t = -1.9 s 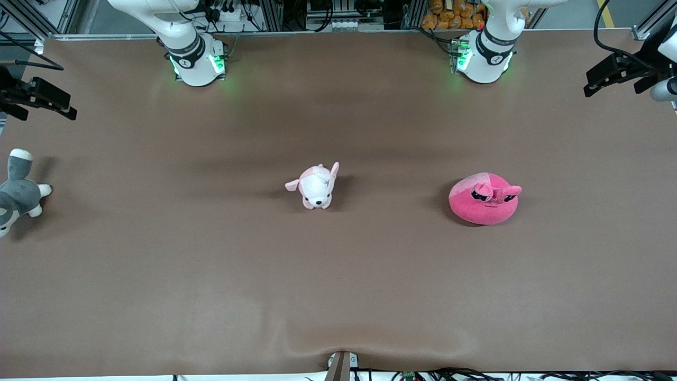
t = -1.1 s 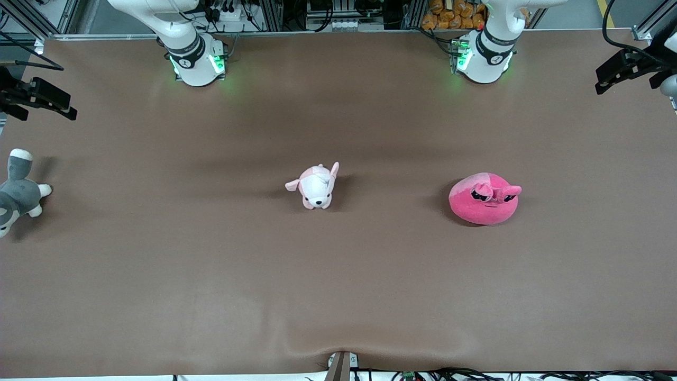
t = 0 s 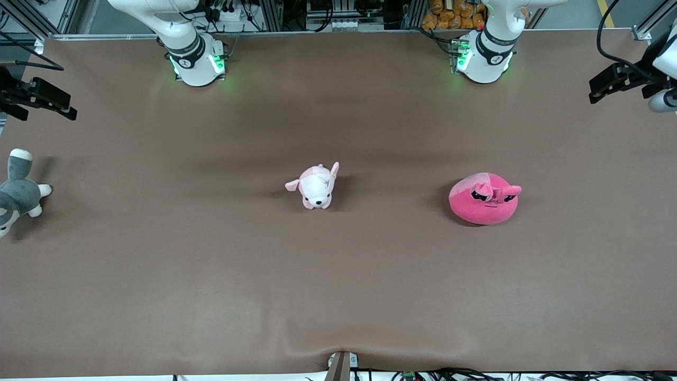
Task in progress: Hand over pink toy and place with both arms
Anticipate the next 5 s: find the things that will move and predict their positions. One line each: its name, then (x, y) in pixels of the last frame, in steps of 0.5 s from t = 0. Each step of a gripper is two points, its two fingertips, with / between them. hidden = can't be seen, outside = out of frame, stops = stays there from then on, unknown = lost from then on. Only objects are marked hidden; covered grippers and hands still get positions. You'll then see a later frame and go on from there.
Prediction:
robot's left gripper: (595, 102)/(644, 95) (593, 105)/(643, 99) (594, 106)/(644, 99) (596, 106)/(645, 99) (596, 106)/(645, 99) (597, 106)/(647, 99) (595, 106)/(643, 99) (590, 110)/(633, 97) (583, 129)/(616, 106) (566, 161)/(578, 126) (559, 185)/(558, 149)
robot's right gripper: (29, 116)/(74, 116) (30, 118)/(75, 117) (30, 118)/(75, 118) (35, 122)/(80, 122) (33, 129)/(77, 129) (32, 129)/(76, 130) (32, 127)/(76, 129) (33, 127)/(76, 130) (35, 130)/(78, 132) (29, 130)/(72, 132) (28, 133)/(72, 134)

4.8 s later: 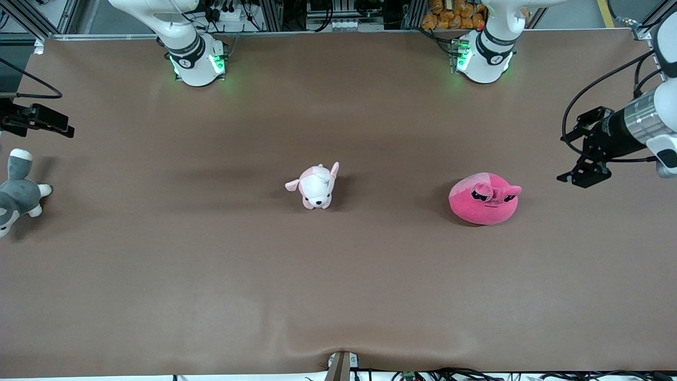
bright pink round plush toy: (483, 199) (483, 199) (483, 199) (483, 199) (483, 199) (483, 199) (482, 198) (472, 192) (442, 176) (396, 153) (373, 150)
robot's left gripper: (563, 176)/(566, 139) (546, 196)/(539, 161) (532, 210)/(523, 176) (519, 206)/(512, 173) (514, 202)/(507, 171) (510, 200)/(505, 173) (506, 193)/(504, 188) (495, 185)/(494, 182) (467, 162)/(466, 158) (402, 130)/(401, 125) (381, 132)/(380, 127)
robot's right gripper: (27, 132)/(71, 133) (29, 132)/(71, 137) (34, 124)/(75, 132) (36, 120)/(77, 128) (36, 119)/(77, 127) (36, 119)/(77, 127) (54, 115)/(90, 127) (139, 103)/(166, 127) (258, 118)/(271, 152) (327, 140)/(323, 178) (341, 124)/(336, 161)

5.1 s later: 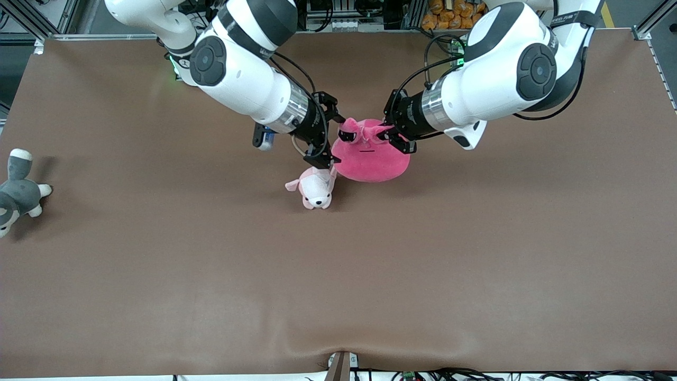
bright pink round plush toy: (371, 151) (379, 155) (383, 156) (347, 168) (299, 194) (235, 201) (177, 206) (158, 206) (149, 203) (145, 202) (144, 203)
robot's left gripper: (380, 132)/(379, 127) (379, 132)/(378, 127) (379, 132)/(378, 128) (381, 138)/(378, 124) (415, 154)/(405, 115) (465, 156)/(472, 119) (502, 152)/(530, 124) (553, 129)/(595, 113) (573, 120)/(619, 110) (570, 115)/(616, 107) (577, 107)/(624, 98)
robot's right gripper: (342, 123)/(338, 160) (352, 124)/(350, 148) (348, 138)/(348, 141) (332, 148)/(332, 151) (282, 170)/(281, 173) (208, 176)/(207, 179) (128, 192)/(128, 195) (111, 187)/(111, 189) (110, 184)/(112, 190) (73, 171)/(82, 199) (45, 98)/(77, 114)

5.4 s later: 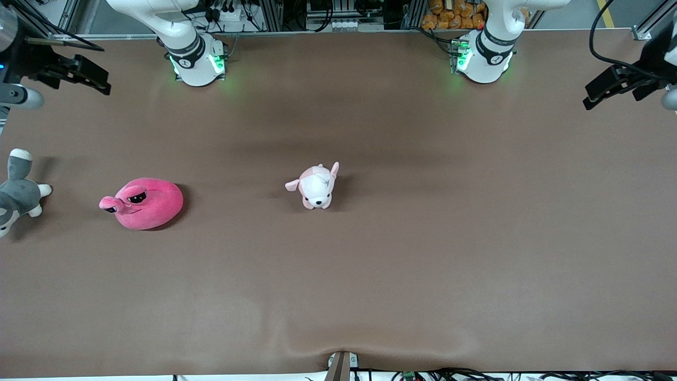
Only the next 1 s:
robot's left gripper: (591, 108)/(637, 98) (594, 108)/(640, 97) (576, 104)/(623, 95)
robot's right gripper: (60, 85)/(106, 90) (35, 94)/(81, 92) (23, 105)/(72, 103)

